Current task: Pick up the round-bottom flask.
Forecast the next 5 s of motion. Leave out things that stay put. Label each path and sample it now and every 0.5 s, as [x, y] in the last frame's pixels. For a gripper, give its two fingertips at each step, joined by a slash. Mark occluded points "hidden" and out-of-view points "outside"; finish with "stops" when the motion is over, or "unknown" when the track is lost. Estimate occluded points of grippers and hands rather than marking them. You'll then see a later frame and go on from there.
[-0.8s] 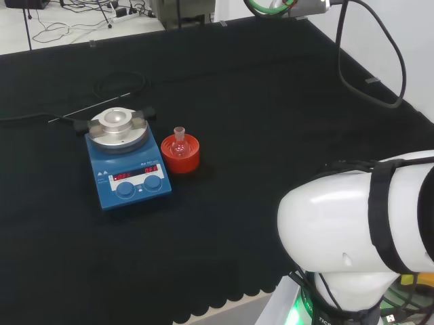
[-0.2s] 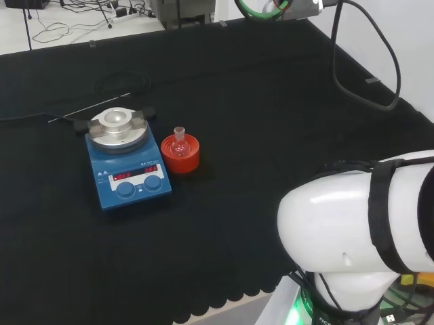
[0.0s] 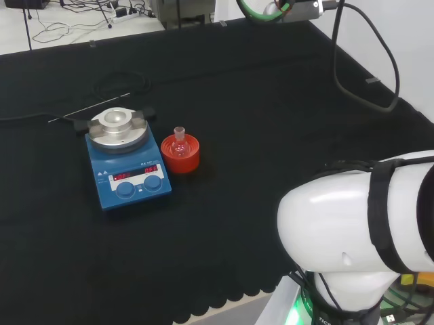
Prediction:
robot gripper: outside outside [239, 21]/[244, 2] [228, 54]/[233, 33] [217, 86]/[222, 65] [205, 109]/[210, 86] [194, 119]/[199, 96] [182, 129]/[188, 106] [174, 137]/[179, 115] [172, 139]/[176, 118] [173, 139]/[177, 120]

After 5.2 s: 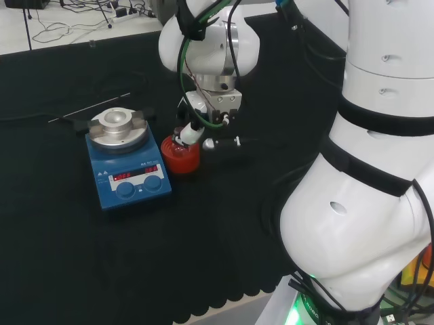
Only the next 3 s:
robot gripper: [174, 139]/[178, 121] [173, 139]/[177, 123] [173, 139]/[177, 124] [173, 140]/[177, 125] [171, 138]/[174, 123] [168, 137]/[171, 122] [167, 135]/[169, 121]

